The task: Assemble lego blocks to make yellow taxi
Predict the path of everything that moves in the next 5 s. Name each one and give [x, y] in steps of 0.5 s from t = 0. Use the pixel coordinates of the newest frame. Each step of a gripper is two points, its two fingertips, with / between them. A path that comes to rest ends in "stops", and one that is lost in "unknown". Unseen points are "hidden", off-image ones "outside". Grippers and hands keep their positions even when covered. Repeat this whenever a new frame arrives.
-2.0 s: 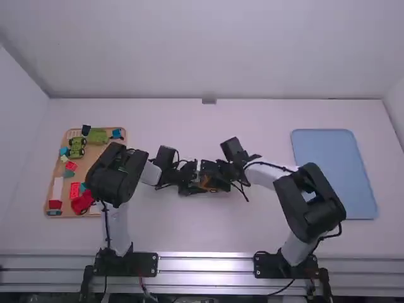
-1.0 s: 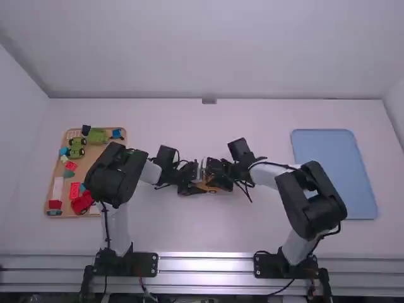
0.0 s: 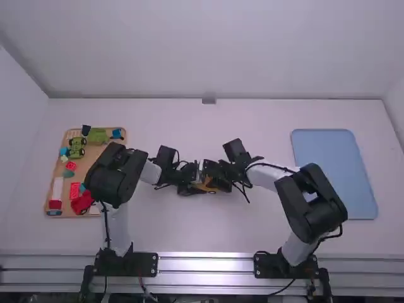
robot's right gripper: [207, 185]/[207, 178] [206, 185]/[206, 178] [207, 186]/[207, 180] [205, 186]/[205, 179] [206, 186]/[207, 179] [208, 185]/[209, 178] [205, 184]/[206, 178] [201, 182]/[202, 175] [203, 184]/[203, 174] [207, 180]/[207, 166] [217, 188]/[221, 167]

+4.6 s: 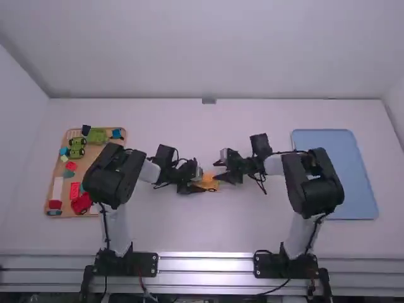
yellow lego taxi: [205, 182] [205, 182] [201, 183] [203, 181] [236, 162] [300, 146] [319, 169] [320, 178] hidden hidden [320, 179]
robot's left gripper: [205, 177]/[205, 191] [202, 174]/[204, 196] [179, 159]/[187, 180] [152, 147]/[174, 159] [144, 145]/[169, 153] [136, 146]/[162, 150] [134, 147]/[160, 148] [134, 148]/[160, 150] [144, 140]/[172, 147] [126, 148]/[147, 151] [127, 172]/[138, 173]
robot's right gripper: [213, 177]/[213, 165] [214, 191]/[218, 168] [200, 192]/[202, 170] [196, 186]/[196, 175] [232, 175]/[234, 163] [295, 149]/[306, 141] [309, 163]/[332, 165] [306, 157]/[333, 159] [254, 146]/[279, 134] [279, 140]/[302, 137] [284, 158]/[296, 158]

